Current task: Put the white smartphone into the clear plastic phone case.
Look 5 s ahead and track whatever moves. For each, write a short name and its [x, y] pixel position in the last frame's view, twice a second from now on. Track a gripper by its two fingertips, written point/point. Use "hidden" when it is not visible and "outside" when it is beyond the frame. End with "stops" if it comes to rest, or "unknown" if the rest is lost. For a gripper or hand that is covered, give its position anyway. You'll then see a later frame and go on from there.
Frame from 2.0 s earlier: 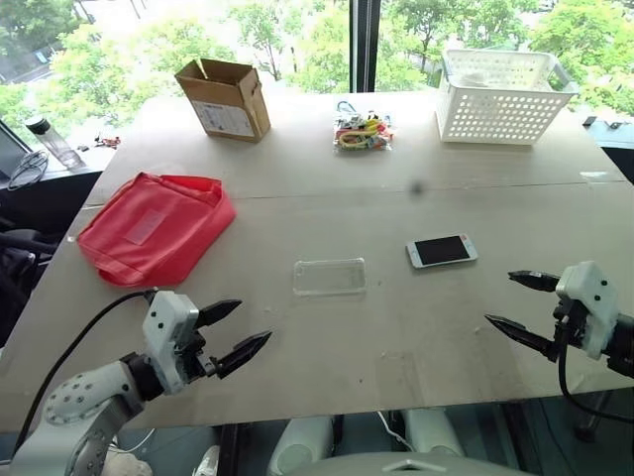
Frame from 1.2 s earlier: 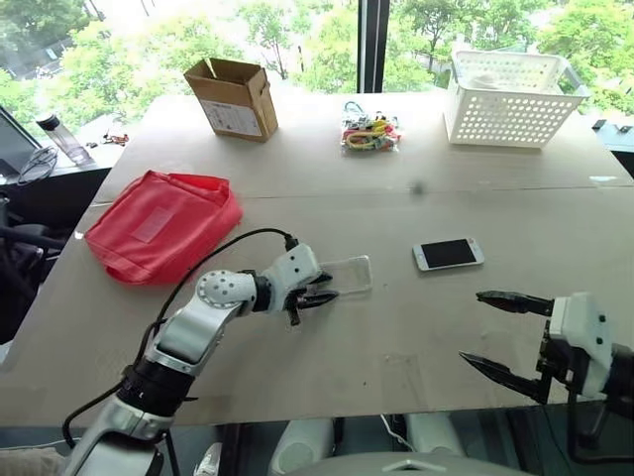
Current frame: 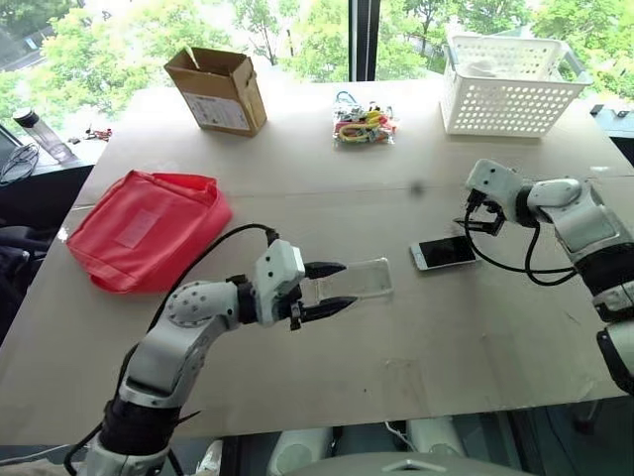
white smartphone: [447, 253] [443, 261] [405, 271] [405, 271] [406, 271] [408, 274] [408, 280] [411, 281] [426, 282] [464, 280] [469, 280]
clear plastic phone case: [355, 281] [353, 281] [342, 279] [342, 279] [342, 278] [339, 273] [330, 266] [333, 266] [337, 266] [346, 267] [380, 280]
left gripper: [347, 267]/[358, 298] [334, 273]/[348, 303] [336, 262]/[350, 293] [330, 263]/[343, 293] [323, 268]/[337, 296] [318, 275]/[334, 303] [320, 277]/[333, 306] [319, 272]/[331, 302] [328, 267]/[338, 292] [352, 278]/[355, 284] [386, 288]/[389, 302]
right gripper: [468, 202]/[453, 220] [466, 231]/[474, 270] [413, 265]/[421, 313] [408, 229]/[411, 277] [395, 198]/[394, 241] [404, 205]/[405, 246] [441, 238]/[440, 279] [417, 261]/[400, 292] [428, 268]/[413, 294] [462, 265]/[447, 290] [467, 264]/[453, 292]

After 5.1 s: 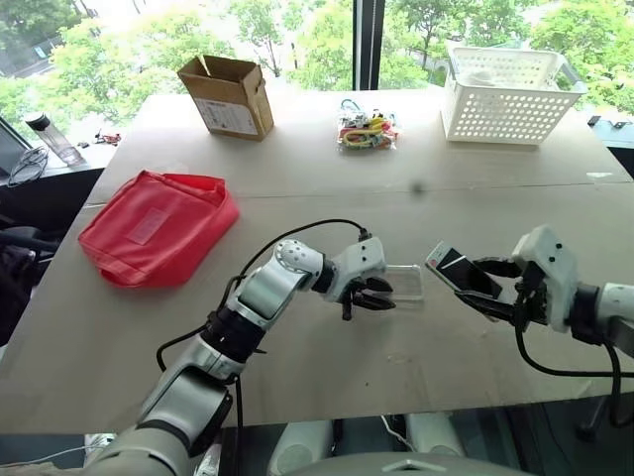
white smartphone: [470, 280] [405, 269] [399, 275] [396, 278] stops
left gripper: [392, 290]/[396, 305] [311, 259]/[331, 299] [301, 271]/[323, 313] [299, 277]/[322, 322] [300, 279]/[324, 323] [302, 279]/[326, 323] [305, 277]/[328, 320] [309, 272]/[331, 316] [309, 270]/[332, 314] [306, 273]/[329, 316] [303, 275]/[325, 318]
right gripper: [468, 264]/[454, 293] [402, 252]/[399, 287] [394, 259]/[396, 293] [389, 262]/[395, 295] [389, 263]/[393, 296] [393, 258]/[395, 286] [387, 258]/[387, 277] [371, 265]/[371, 274] [367, 261]/[368, 266] [365, 289]/[367, 294] [361, 289]/[363, 294]

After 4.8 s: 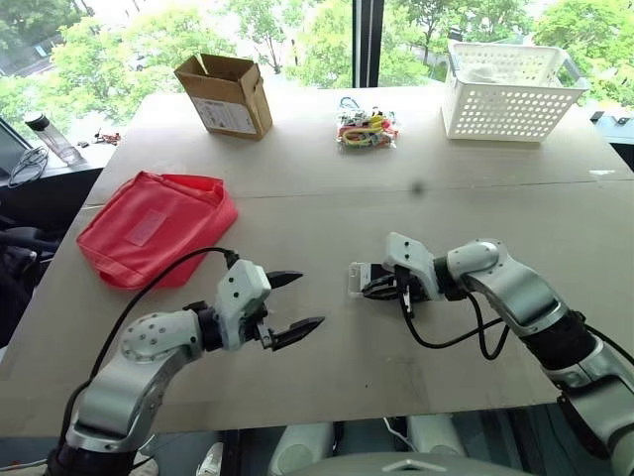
left gripper: [303, 275]/[325, 317] [304, 276]/[326, 320] [305, 279]/[326, 323] [304, 282]/[326, 326] [304, 282]/[325, 325] [305, 276]/[326, 320] [315, 274]/[330, 305] [336, 279]/[342, 293] [354, 284]/[354, 288] stops
right gripper: [362, 290]/[364, 295] [361, 288]/[362, 293] [356, 288]/[358, 293] [348, 285]/[350, 290] [358, 290]/[359, 295] [365, 276]/[366, 281] [411, 258]/[412, 263] [434, 264]/[435, 269] [421, 281]/[422, 286] [430, 277]/[430, 282] [433, 275]/[433, 280]

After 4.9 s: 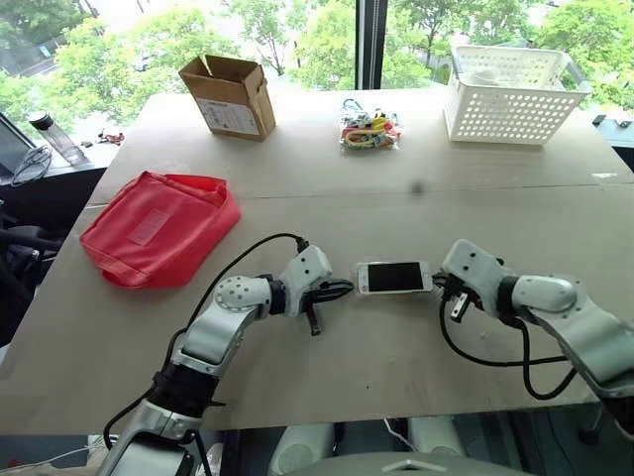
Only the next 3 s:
left gripper: [354, 284]/[354, 288] [353, 277]/[353, 281] [353, 270]/[353, 274] [374, 279]/[373, 283] [371, 283]/[370, 287] [371, 284]/[370, 288] [355, 256]/[360, 263]
right gripper: [432, 277]/[433, 282] [435, 268]/[435, 273] [438, 259]/[438, 264] [413, 266]/[413, 271] [410, 273]/[411, 277] [403, 285]/[404, 289] [412, 261]/[408, 271]

